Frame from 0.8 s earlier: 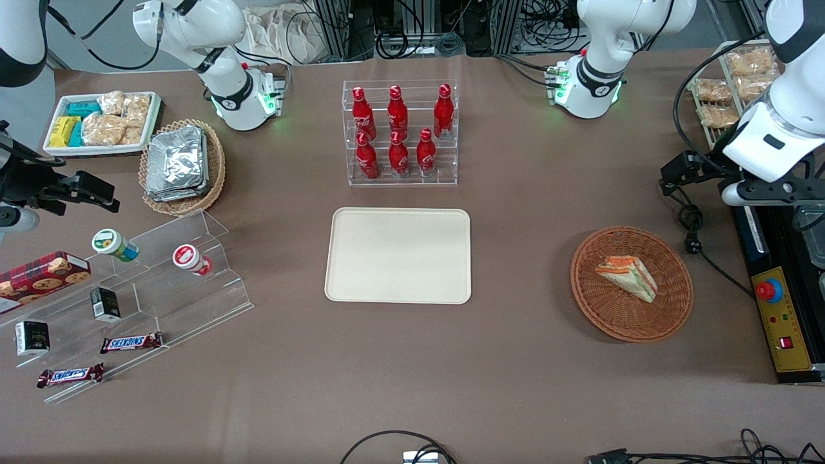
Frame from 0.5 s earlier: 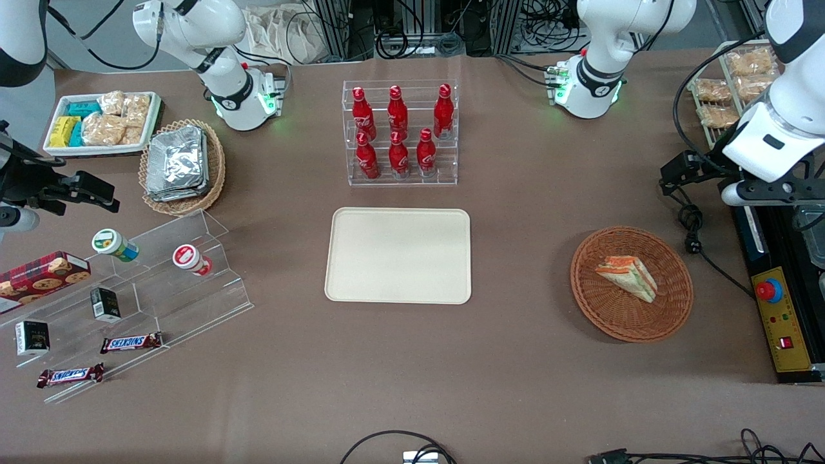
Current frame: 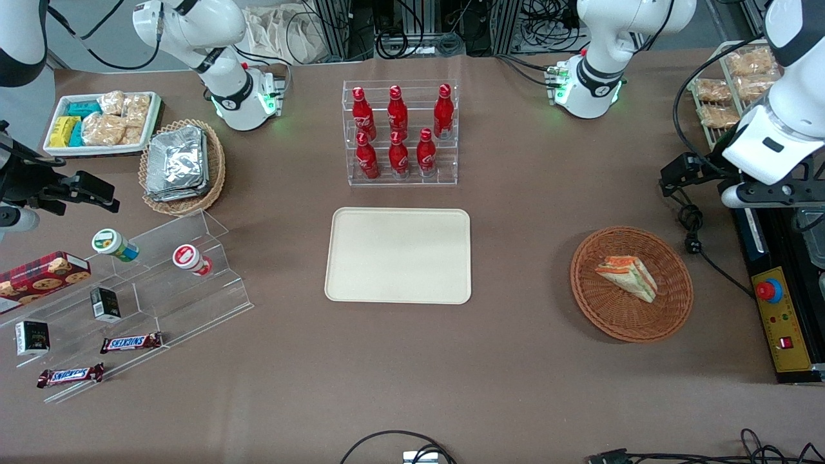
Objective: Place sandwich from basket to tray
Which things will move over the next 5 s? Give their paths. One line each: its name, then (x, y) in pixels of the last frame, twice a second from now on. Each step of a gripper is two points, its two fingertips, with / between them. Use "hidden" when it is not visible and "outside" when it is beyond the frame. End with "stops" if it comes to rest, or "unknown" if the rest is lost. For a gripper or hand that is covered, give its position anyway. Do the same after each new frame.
wrapped triangular sandwich: (628, 277) (628, 277) (628, 277) (628, 277) (628, 277) (628, 277) (629, 273) (655, 278) (612, 254) (564, 236) (496, 253)
gripper: (666, 193)/(717, 191) (661, 220)/(700, 197) (647, 263)/(674, 235) (633, 278)/(654, 252) (625, 284)/(644, 258) (622, 278)/(634, 261) (626, 268)/(632, 261) (653, 267)/(659, 265) (650, 233)/(658, 232) (564, 211)/(572, 212) (490, 230)/(497, 230)

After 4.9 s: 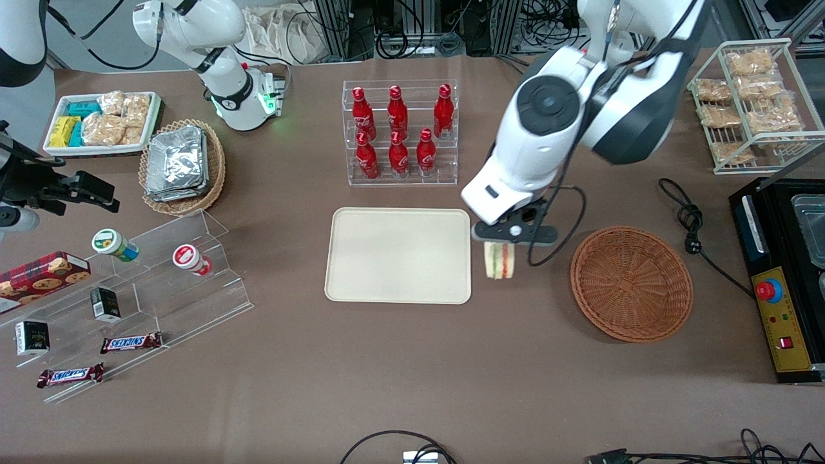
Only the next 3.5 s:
wrapped triangular sandwich: (499, 253) (480, 257) (461, 261) (442, 266) stops
gripper: (497, 224)/(505, 225) (461, 249)/(467, 250) (444, 253)/(450, 253) (440, 251)/(450, 252) (428, 249)/(460, 252) (431, 259)/(467, 261) (504, 276)/(546, 279) (613, 246)/(662, 244)

